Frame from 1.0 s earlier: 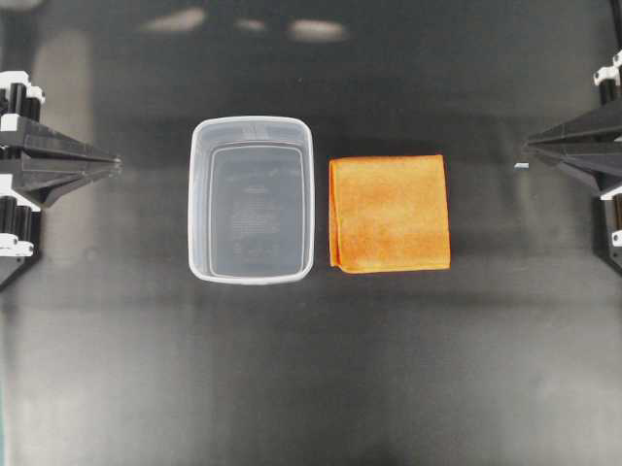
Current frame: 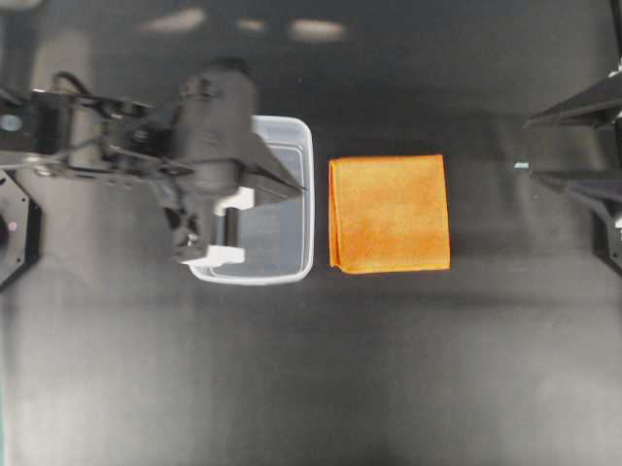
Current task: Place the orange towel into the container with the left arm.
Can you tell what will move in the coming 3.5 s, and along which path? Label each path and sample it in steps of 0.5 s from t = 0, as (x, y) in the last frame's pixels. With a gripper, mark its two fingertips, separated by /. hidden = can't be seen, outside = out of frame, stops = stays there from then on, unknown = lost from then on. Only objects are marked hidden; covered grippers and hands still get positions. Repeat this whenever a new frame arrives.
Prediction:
orange towel: (390, 214) (390, 214) (390, 214) (390, 214) (388, 221) (357, 215) (310, 202) (263, 188)
robot's left gripper: (296, 182)/(296, 190) (366, 161)/(367, 236) (392, 186)/(392, 252) (391, 192)/(390, 252) (385, 209)/(383, 242) (394, 211)/(393, 220) (317, 143)/(317, 155) (253, 166)/(253, 177)
robot's right gripper: (541, 181)/(534, 116) (551, 185)/(543, 105) (566, 182)/(556, 100) (602, 173)/(590, 87) (606, 172)/(594, 86) (606, 172)/(594, 86) (610, 171)/(597, 85) (611, 170)/(598, 84)

